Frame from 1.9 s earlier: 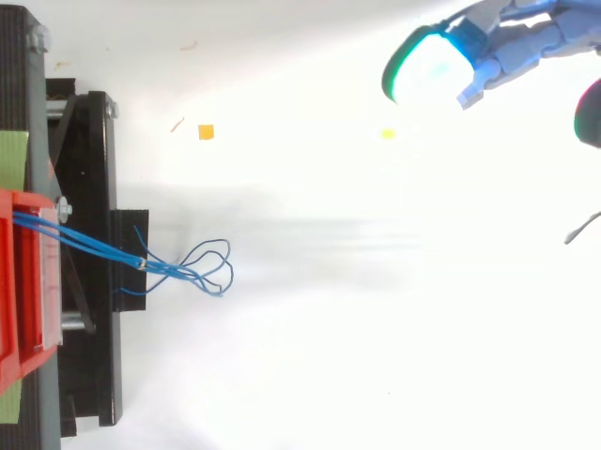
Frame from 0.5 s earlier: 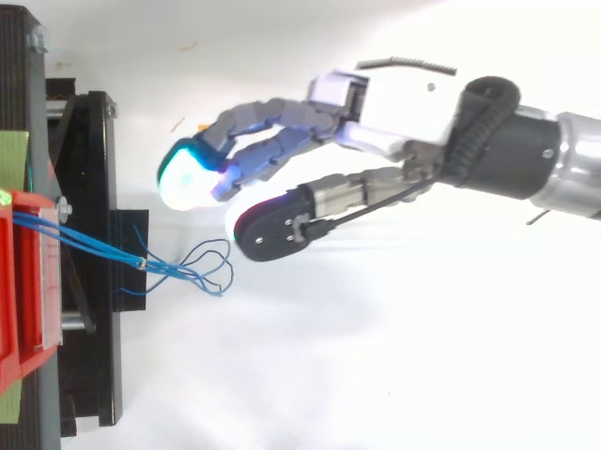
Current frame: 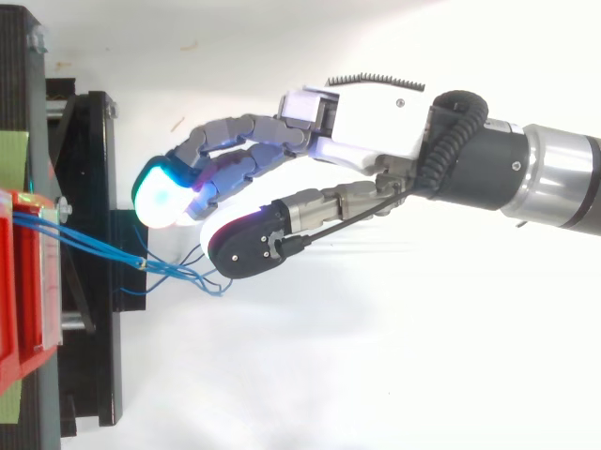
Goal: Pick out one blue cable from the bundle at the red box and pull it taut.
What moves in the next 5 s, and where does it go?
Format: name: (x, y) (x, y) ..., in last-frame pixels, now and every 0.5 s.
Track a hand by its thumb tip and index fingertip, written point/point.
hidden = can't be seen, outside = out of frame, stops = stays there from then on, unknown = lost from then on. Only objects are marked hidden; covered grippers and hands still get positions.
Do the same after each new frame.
blue cable: (146, 264) (146, 264) (146, 264) (146, 264) (146, 263) (146, 262) (147, 260) (148, 261) (152, 261) (158, 259) (163, 256)
blue cable: (150, 268) (150, 268) (150, 268) (150, 268) (150, 268) (150, 267) (150, 266) (151, 266) (155, 267) (160, 264) (164, 261)
blue cable: (148, 261) (148, 261) (148, 261) (148, 261) (148, 260) (148, 260) (148, 259) (149, 260) (153, 260) (158, 258) (163, 256)
robot hand: (214, 255)/(158, 217) (207, 260)/(146, 221) (202, 277)/(145, 242) (197, 295)/(144, 263) (192, 309)/(145, 281) (191, 308)/(149, 284) (189, 306)/(153, 287) (188, 303)/(160, 293) (196, 307)/(168, 298) (206, 314)/(177, 298) (210, 323)/(180, 297)

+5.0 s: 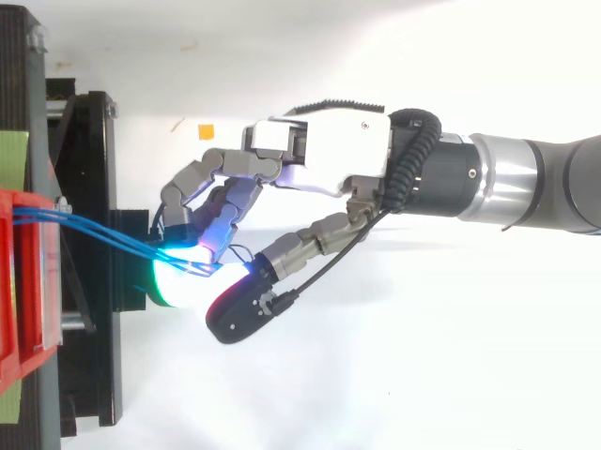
blue cable: (163, 256) (163, 253) (166, 250) (169, 246) (172, 243) (184, 238) (194, 229) (197, 224) (197, 215) stops
blue cable: (164, 261) (164, 259) (167, 255) (170, 251) (172, 247) (183, 242) (192, 233) (195, 228) (195, 218) stops
blue cable: (163, 256) (163, 253) (166, 250) (169, 246) (172, 243) (183, 238) (192, 230) (195, 225) (195, 216) stops
robot hand: (210, 323)/(180, 297) (207, 298)/(181, 294) (208, 296)/(185, 289) (211, 294)/(190, 284) (216, 290)/(196, 280) (240, 293)/(219, 276) (256, 292)/(229, 268) (246, 270)/(228, 262) (233, 253)/(226, 257) (238, 259)/(226, 252) (235, 237)/(226, 249)

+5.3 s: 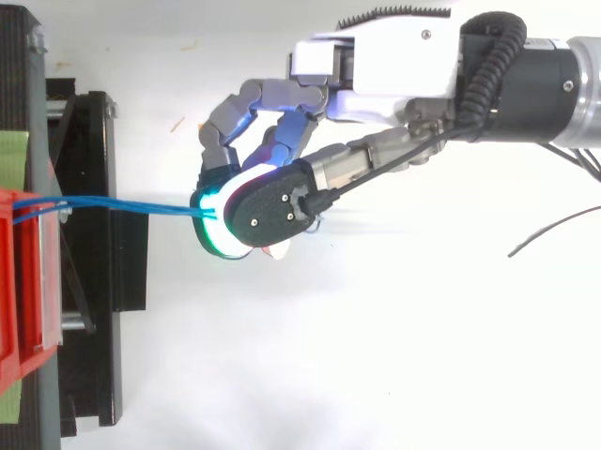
blue cable: (195, 215) (195, 217) (195, 226) (192, 238) (192, 245) (166, 244) (160, 245) (160, 247) (159, 246) stops
blue cable: (195, 213) (195, 215) (195, 219) (195, 211) (195, 208) (195, 205) (195, 203) (195, 207) (192, 217) (189, 228) (173, 229)
robot hand: (233, 224)/(225, 247) (232, 239)/(227, 243) (244, 254)/(228, 241) (262, 272)/(230, 239) (266, 276)/(229, 239) (247, 237)/(226, 238) (235, 218)/(225, 236) (234, 225)/(225, 234) (244, 240)/(227, 233) (256, 256)/(229, 233) (264, 266)/(229, 233)

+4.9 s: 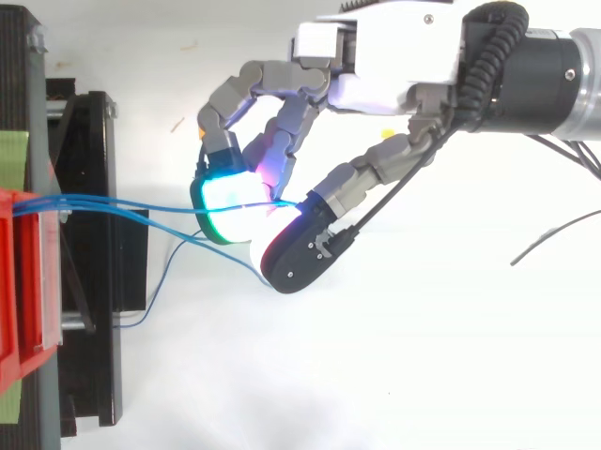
blue cable: (201, 211) (201, 214) (201, 215) (200, 218) (201, 216) (209, 216) (219, 215) (232, 204) (224, 176) stops
blue cable: (158, 244) (151, 243) (150, 243) (150, 243) (150, 243) (150, 245) (151, 249) (153, 261) (152, 251) stops
blue cable: (186, 236) (147, 214) (145, 214) (145, 214) (145, 214) (145, 218) (145, 224) (148, 241) (148, 230) stops
robot hand: (266, 269)/(231, 233) (253, 243)/(224, 233) (241, 224)/(223, 232) (238, 231)/(223, 231) (243, 228)/(228, 230) (277, 227)/(267, 228) (321, 220)/(313, 221) (403, 188)/(384, 194) (399, 132)/(376, 152) stops

